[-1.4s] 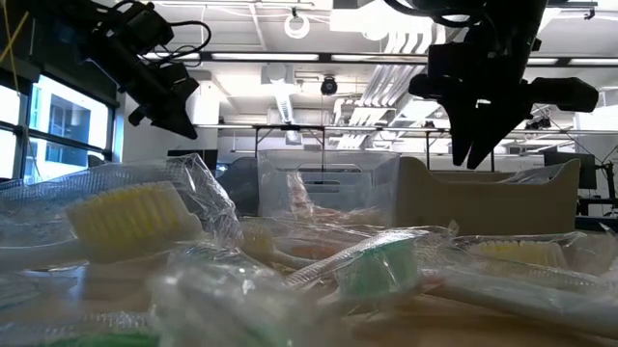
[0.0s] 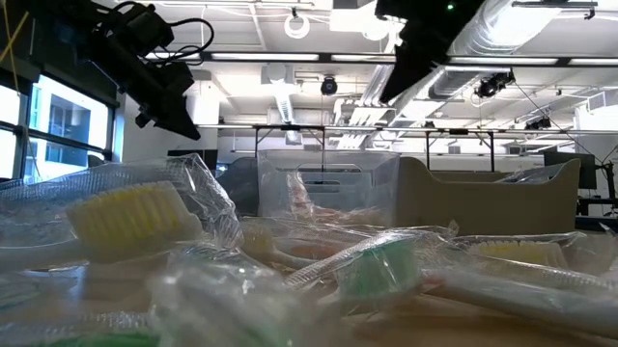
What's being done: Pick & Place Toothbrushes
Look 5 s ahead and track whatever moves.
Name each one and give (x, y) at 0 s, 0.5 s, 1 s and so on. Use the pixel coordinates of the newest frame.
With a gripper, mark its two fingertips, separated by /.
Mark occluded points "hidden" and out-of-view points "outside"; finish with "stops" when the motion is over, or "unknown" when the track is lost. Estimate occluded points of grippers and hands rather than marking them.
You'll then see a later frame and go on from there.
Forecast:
robot's left gripper: (199, 137)/(199, 137) (199, 137)/(199, 137) (210, 124)/(210, 124) (194, 137)/(194, 137) (157, 153)/(157, 153) (157, 177)/(157, 177) (132, 186)/(149, 189) (138, 200)/(154, 200) (130, 211)/(146, 214) (136, 212)/(142, 213) (168, 204)/(169, 204)
robot's right gripper: (384, 102)/(384, 102) (393, 94)/(393, 94) (379, 90)/(379, 90) (389, 116)/(389, 116) (386, 115)/(386, 115) (385, 113)/(385, 114) (386, 114)/(386, 114) stops

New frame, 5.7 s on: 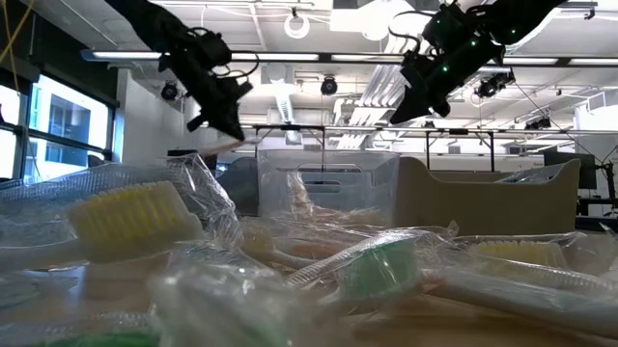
wrapped pink toothbrush: (225, 147) (268, 123) (285, 110) (304, 108) (314, 156) (312, 176) (318, 187) (323, 196) stops
robot's left gripper: (245, 138)/(245, 138) (287, 114)/(287, 114) (308, 104)/(308, 104) (324, 93)/(324, 93) (331, 141)/(331, 141) (333, 159)/(333, 159) (327, 162)/(339, 157) (325, 122)/(332, 119) (313, 90)/(314, 90) (311, 89)/(311, 89) (314, 93)/(315, 93)
robot's right gripper: (391, 122)/(392, 122) (397, 127)/(397, 127) (408, 131)/(408, 131) (412, 132)/(412, 132) stops

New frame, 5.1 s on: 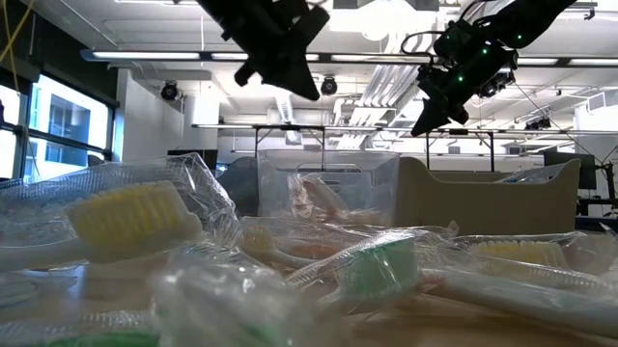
robot's left gripper: (315, 101)/(316, 101) (301, 129)/(301, 129) (286, 138)/(286, 138) (291, 133)/(291, 133) (290, 145)/(290, 145) (286, 173)/(286, 173) (292, 170)/(291, 171) (291, 202)/(287, 206) (295, 210)/(292, 214) (290, 218)/(285, 221) (296, 215)/(296, 215)

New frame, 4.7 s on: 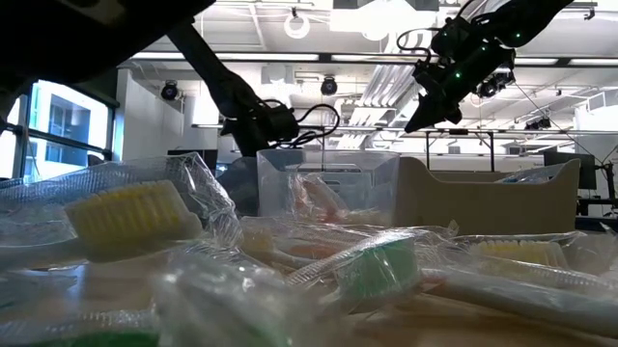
wrapped pink toothbrush: hidden hidden hidden (319, 160) (321, 145) (325, 129) (323, 101) (313, 104) (319, 148) (321, 173) (323, 192)
robot's left gripper: (289, 219)/(286, 221) (298, 214)/(297, 214) (308, 190)/(308, 190) (312, 153)/(312, 152) (316, 145)/(316, 145) (312, 137)/(312, 137) (315, 102)/(316, 102) (320, 104)/(321, 103) (319, 151)/(320, 151) (316, 165)/(323, 163) (316, 131)/(332, 129)

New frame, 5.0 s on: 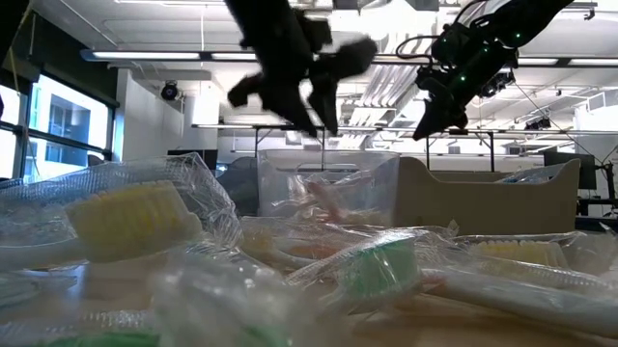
robot's left gripper: (316, 131)/(332, 129) (326, 76)/(326, 76) (314, 101)/(314, 101) (305, 143)/(305, 143) (265, 133)/(265, 133) (262, 116)/(262, 116) (281, 123)/(281, 123) (298, 151)/(298, 151) (298, 179)/(306, 179) (297, 196)/(305, 196) (292, 220)/(300, 221)
robot's right gripper: (414, 138)/(414, 138) (415, 139)/(415, 139) (415, 139)/(415, 139) (414, 138)/(414, 138) (401, 125)/(401, 125) (396, 120)/(396, 120) (391, 117)/(391, 117) (396, 126)/(396, 126) (399, 130)/(399, 130) (404, 140)/(404, 140) (402, 139)/(402, 139)

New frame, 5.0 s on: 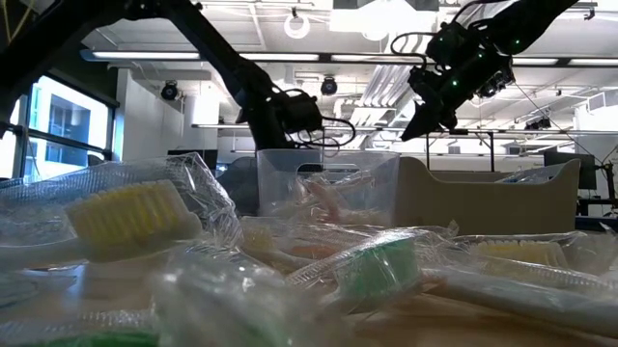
wrapped pale green toothbrush: hidden hidden hidden (317, 168) (305, 154) (259, 131) (209, 132) (189, 146) (189, 159) (189, 172) hidden
robot's left gripper: (292, 220)/(300, 221) (294, 221)/(298, 221) (316, 195)/(316, 195) (302, 161)/(302, 161) (291, 149)/(291, 149) (239, 128)/(239, 128) (189, 123)/(189, 123) (171, 151)/(171, 151) (166, 163)/(166, 163) (170, 162)/(172, 158) (196, 131)/(198, 127)

